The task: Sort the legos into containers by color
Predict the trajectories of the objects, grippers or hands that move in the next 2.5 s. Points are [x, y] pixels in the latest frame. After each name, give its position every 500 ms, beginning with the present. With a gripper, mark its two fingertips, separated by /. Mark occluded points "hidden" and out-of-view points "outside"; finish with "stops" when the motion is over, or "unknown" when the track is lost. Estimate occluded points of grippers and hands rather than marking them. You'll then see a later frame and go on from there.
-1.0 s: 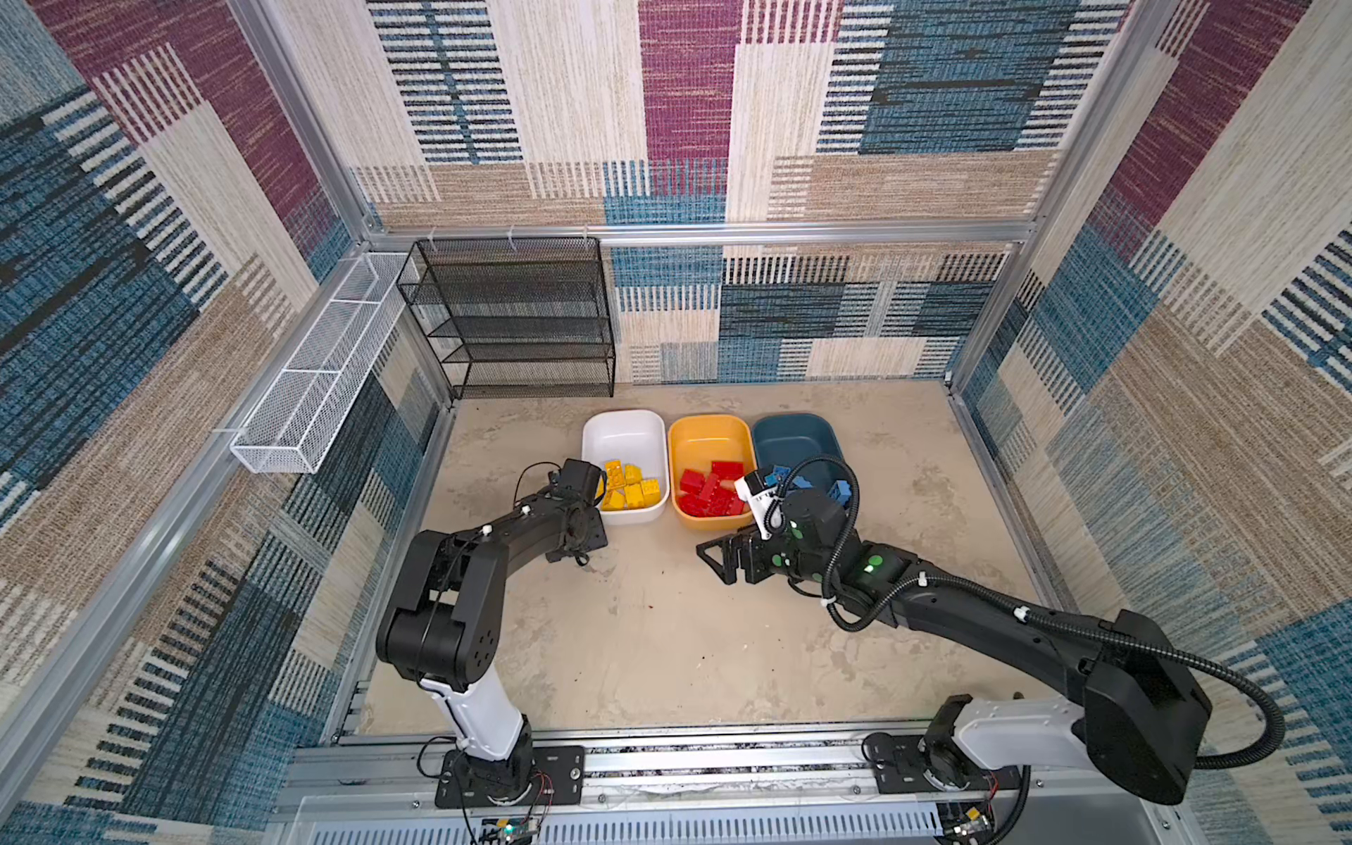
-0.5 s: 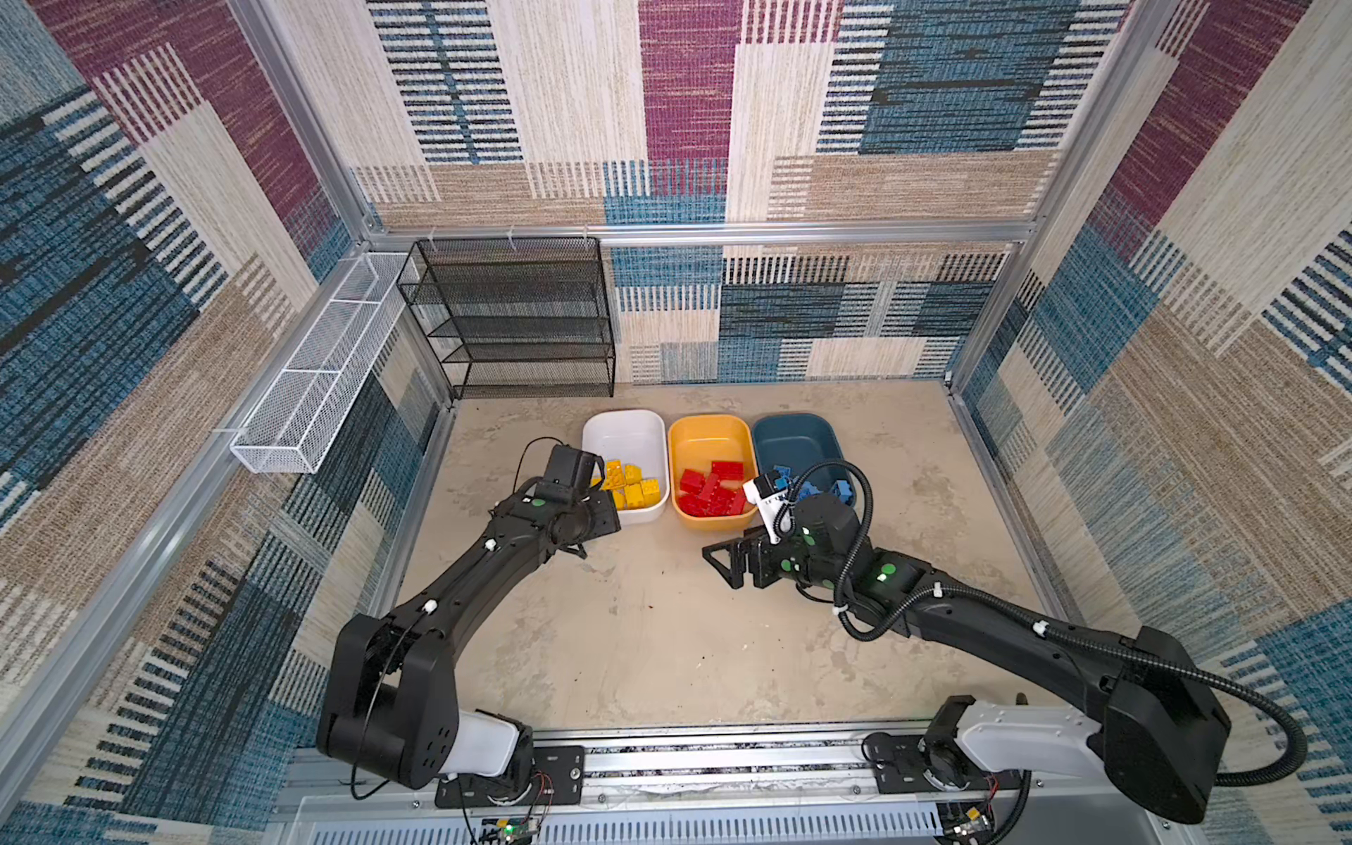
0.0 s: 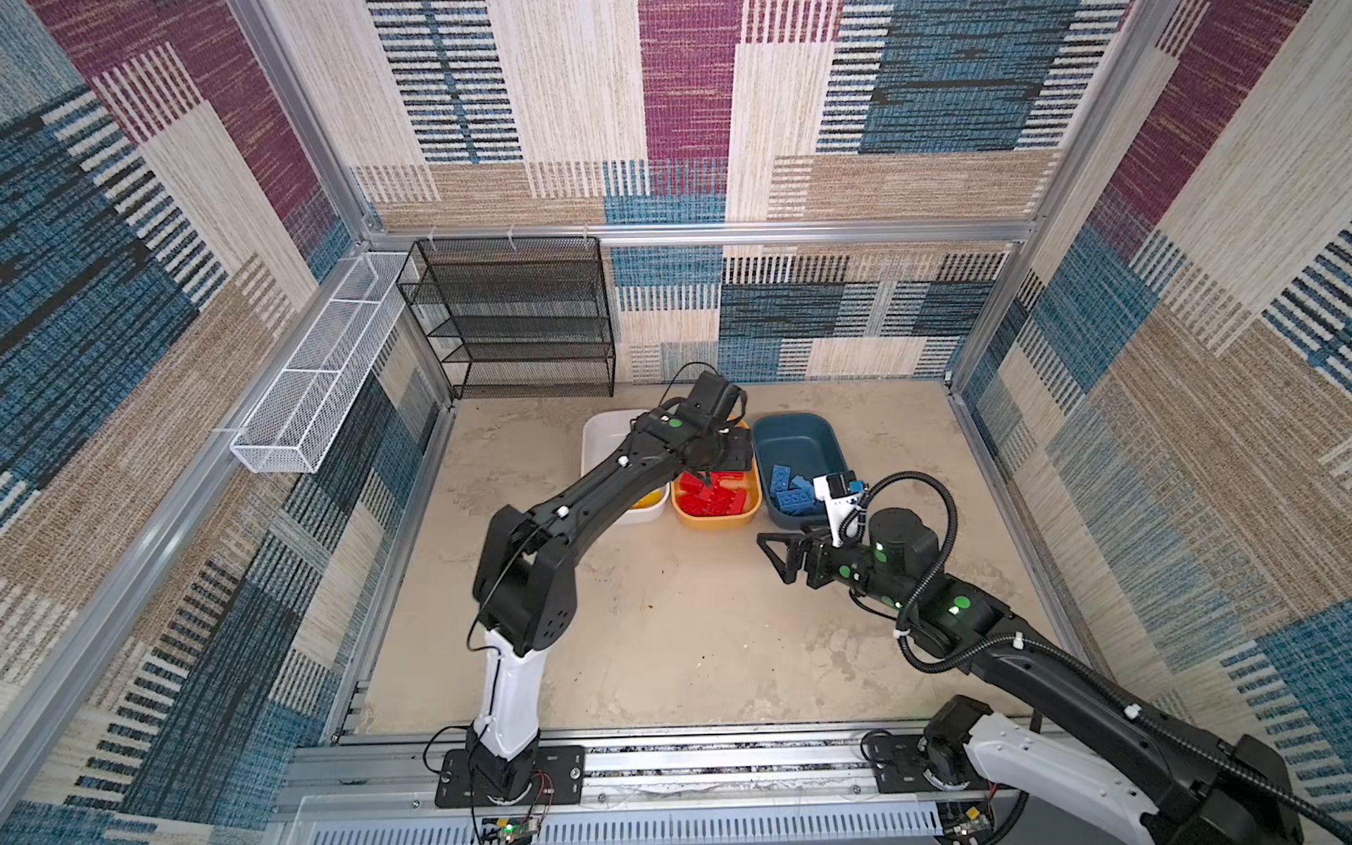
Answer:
robot's left gripper: [718, 454]/[751, 454] [776, 459]/[807, 459] [750, 431]/[803, 435] [546, 493]/[603, 484] [497, 526]/[553, 522] [506, 520]/[558, 515]
robot's right gripper: [758, 539]/[798, 526] [773, 553]/[814, 540] [790, 516]/[836, 504] [855, 490]/[913, 496] [892, 506]/[951, 518] [881, 489]/[939, 496]

